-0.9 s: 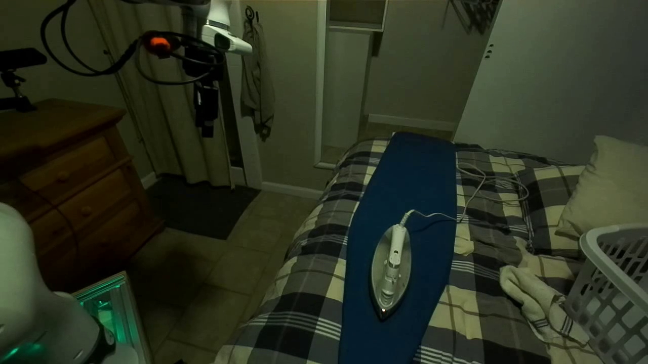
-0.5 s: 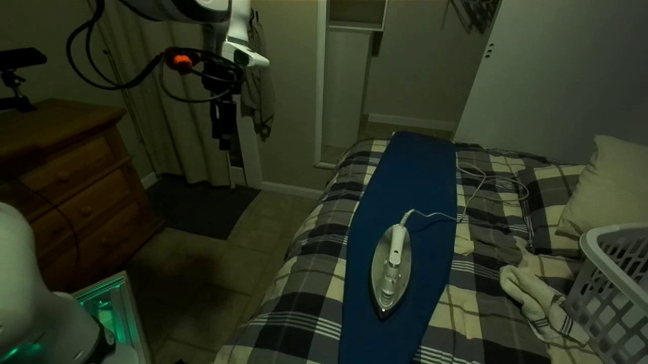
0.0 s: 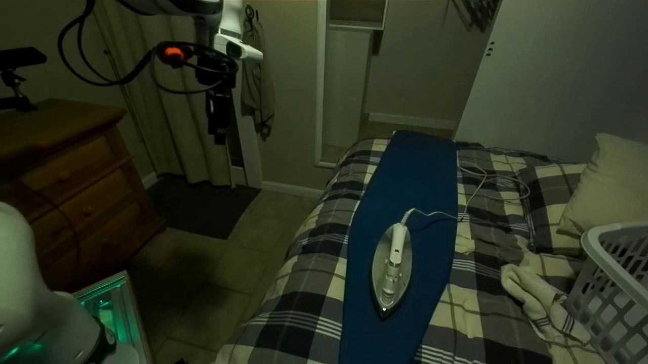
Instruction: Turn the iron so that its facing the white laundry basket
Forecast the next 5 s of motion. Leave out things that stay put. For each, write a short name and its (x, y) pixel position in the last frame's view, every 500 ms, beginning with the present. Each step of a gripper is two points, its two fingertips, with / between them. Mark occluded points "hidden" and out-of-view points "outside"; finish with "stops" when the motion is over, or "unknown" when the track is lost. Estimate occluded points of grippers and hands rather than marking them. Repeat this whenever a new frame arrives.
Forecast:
gripper: (221, 144)/(216, 135) (224, 147)/(218, 138) (271, 161)/(259, 153) (334, 197)/(312, 189) (343, 209)/(320, 200) (360, 232)/(332, 224) (398, 256)/(366, 247) (412, 247)/(380, 240) (411, 246)/(381, 240) (404, 250)/(389, 247) (404, 250)/(391, 248)

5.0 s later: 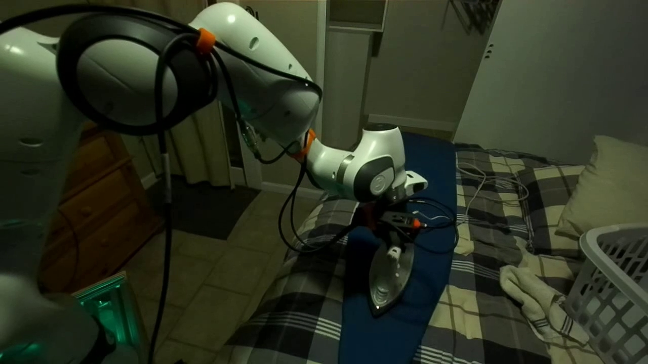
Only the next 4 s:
gripper: (404, 250)/(391, 248) (408, 246)/(396, 247) (404, 241)/(393, 246) (395, 241)/(386, 249) (393, 245)/(388, 254) (396, 246)/(389, 262) (414, 215)/(397, 240) (431, 192)/(402, 210) (417, 183)/(381, 187)

